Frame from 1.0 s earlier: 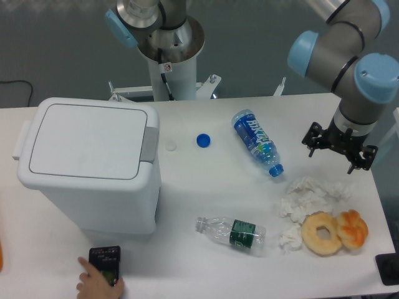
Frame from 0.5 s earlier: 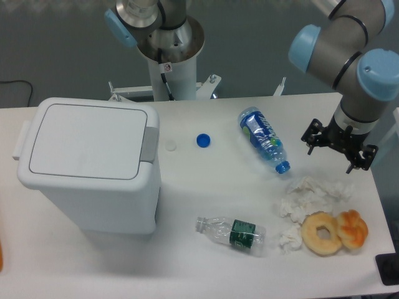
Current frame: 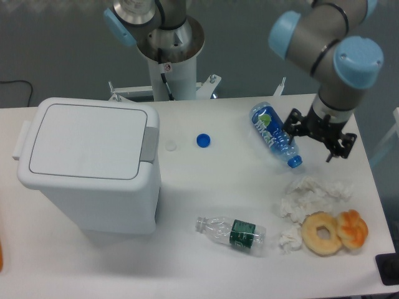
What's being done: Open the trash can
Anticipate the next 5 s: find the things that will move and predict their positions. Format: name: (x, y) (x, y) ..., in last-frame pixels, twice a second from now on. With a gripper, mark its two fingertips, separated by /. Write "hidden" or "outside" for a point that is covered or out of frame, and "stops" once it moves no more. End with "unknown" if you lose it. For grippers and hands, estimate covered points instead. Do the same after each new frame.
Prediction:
white trash can lid: (88, 141) (88, 141) (88, 141) (88, 141) (88, 141) (88, 141) (83, 134) (69, 125) (46, 117) (31, 112) (31, 112)
blue plastic bottle: (275, 134) (282, 132) (278, 134) (269, 137) (262, 140) (261, 140) (267, 137) (272, 135) (275, 134) (274, 135) (268, 137)
gripper: (328, 159)/(292, 143) (292, 143)/(253, 130) (259, 146)/(244, 142) (206, 139)/(205, 139) (172, 141)/(172, 141) (156, 143)/(156, 143) (153, 149)/(153, 149) (154, 150)/(154, 150) (182, 149)/(137, 138) (254, 138)/(212, 132) (309, 136)/(272, 122)

